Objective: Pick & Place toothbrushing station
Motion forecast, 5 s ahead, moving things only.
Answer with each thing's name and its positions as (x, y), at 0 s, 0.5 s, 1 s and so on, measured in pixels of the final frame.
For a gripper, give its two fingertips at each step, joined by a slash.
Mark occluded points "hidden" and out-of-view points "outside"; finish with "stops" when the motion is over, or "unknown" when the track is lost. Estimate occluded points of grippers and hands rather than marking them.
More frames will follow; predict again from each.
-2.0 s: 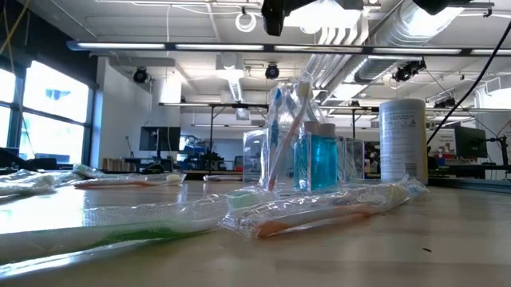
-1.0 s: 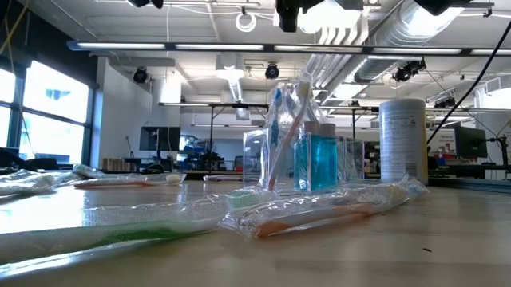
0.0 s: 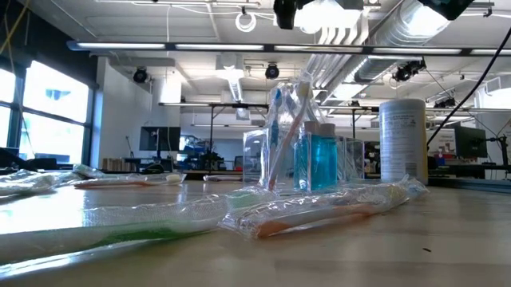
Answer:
blue mouthwash bottle: (452, 3) (340, 22) (271, 51) (279, 77) (286, 90) (290, 99) (292, 105) (292, 109) (289, 112) (297, 139) (303, 157)
robot's left gripper: outside (326, 11)/(334, 3) (267, 46)/(274, 43) (276, 70)/(283, 66) (282, 88)/(290, 85) (286, 91)/(294, 88) (283, 104)/(290, 102) (282, 104)/(289, 102) (278, 109)/(286, 107) (280, 109)/(297, 103) (284, 104)/(304, 95)

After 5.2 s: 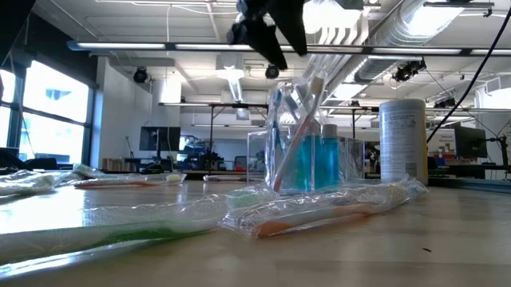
wrapped orange toothbrush: (128, 181) (128, 181) (128, 181) (128, 181) (128, 181) (128, 177) (143, 134) (217, 31) (285, 45) (277, 69) (283, 94)
robot's left gripper: (284, 71)/(302, 58) (188, 34)/(195, 20) (141, 113)/(141, 118) (135, 160)/(141, 166) (132, 180)/(137, 188) (133, 188)/(136, 192) (140, 135)/(140, 136) (251, 3)/(251, 2) (294, 47)/(295, 47) (280, 71)/(280, 71) (289, 101)/(290, 100)
robot's right gripper: outside outside outside outside outside/(506, 24) outside/(493, 21) outside/(476, 20) (502, 21)/(467, 45) (487, 42)/(460, 59) (488, 39)/(460, 57) (479, 33)/(455, 52)

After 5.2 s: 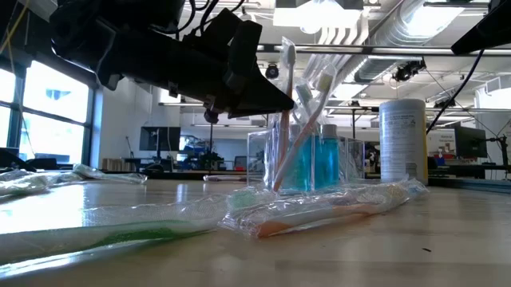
wrapped orange toothbrush: (286, 104) (283, 114) (282, 120) (283, 124) (284, 129) stops
wrapped green toothbrush: (134, 226) (134, 226) (134, 226) (134, 226) (134, 226) (134, 226) (134, 226) (133, 227) (129, 227) (147, 206) (209, 142)
robot's left gripper: (289, 107)/(292, 105) (286, 116)/(290, 114) (285, 122)/(289, 119) (287, 101)/(298, 95) (292, 70)/(301, 67) (251, 14)/outside (220, 134)/(217, 106) (207, 186)/(214, 173) (182, 230)/(194, 224) (175, 234)/(175, 234) (252, 27)/(252, 27)
robot's right gripper: (479, 33)/(454, 52) (479, 33)/(454, 52) (479, 33)/(454, 52) (479, 34)/(455, 52) (479, 34)/(455, 52) (466, 64)/(449, 76) stops

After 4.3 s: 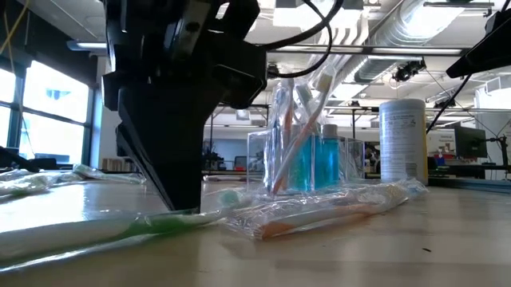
wrapped green toothbrush: (126, 227) (189, 163) (251, 99) (296, 62) (292, 101) (287, 126) stops
robot's left gripper: (172, 240)/(173, 240) (201, 106)/(201, 106) outside (308, 37)/(308, 37) (297, 72)/(297, 72) (279, 113)/(279, 113) (291, 94)/(292, 95) (296, 54)/(312, 47) (336, 84)/(363, 66) (328, 151)/(359, 138) (326, 203)/(359, 196)
robot's right gripper: (466, 62)/(449, 75) (467, 63)/(449, 75) (468, 63)/(450, 75) (471, 66)/(452, 78) (478, 73)/(457, 83) (478, 72)/(456, 83) (477, 72)/(455, 83) (478, 72)/(456, 83) (476, 70)/(455, 81) stops

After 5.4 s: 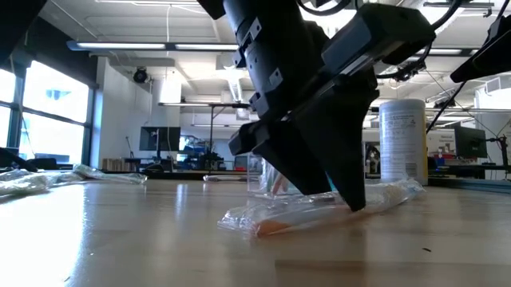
wrapped orange toothbrush: (319, 210) (325, 170) hidden hidden hidden hidden hidden (350, 11) (387, 40) (379, 75) (368, 109)
robot's left gripper: (322, 234)/(346, 233) (340, 182)/(341, 182) outside outside outside outside outside outside outside (272, 15)/(286, 5) outside
robot's right gripper: (473, 67)/(453, 79) (478, 70)/(456, 82) (479, 68)/(457, 81) outside/(435, 9) outside outside outside outside (404, 21)/(404, 21) (374, 72)/(374, 72) (361, 105)/(361, 105)

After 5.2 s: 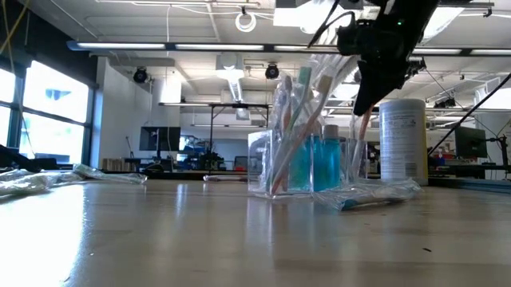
wrapped blue toothbrush: (369, 194) (369, 194) (369, 194) (369, 194) (369, 194) (369, 194) (369, 184) (378, 136) (386, 88) (362, 75) (355, 54)
robot's left gripper: outside outside (257, 0)/outside (253, 26)/(261, 16) (252, 32)/(260, 24) (257, 30)/(266, 21) (256, 31)/(265, 20) (296, 12)/outside (323, 3)/(326, 18) (338, 40)/(333, 60) (339, 46)/(335, 61)
robot's right gripper: (355, 114)/(356, 114) (349, 109)/(353, 114) (324, 50)/(329, 64) outside (457, 81)/(419, 100) (398, 186)/(376, 175) (405, 219)/(389, 210) (430, 211)/(428, 210) (421, 102)/(419, 104) (371, 91)/(370, 93) (376, 40)/(375, 43)

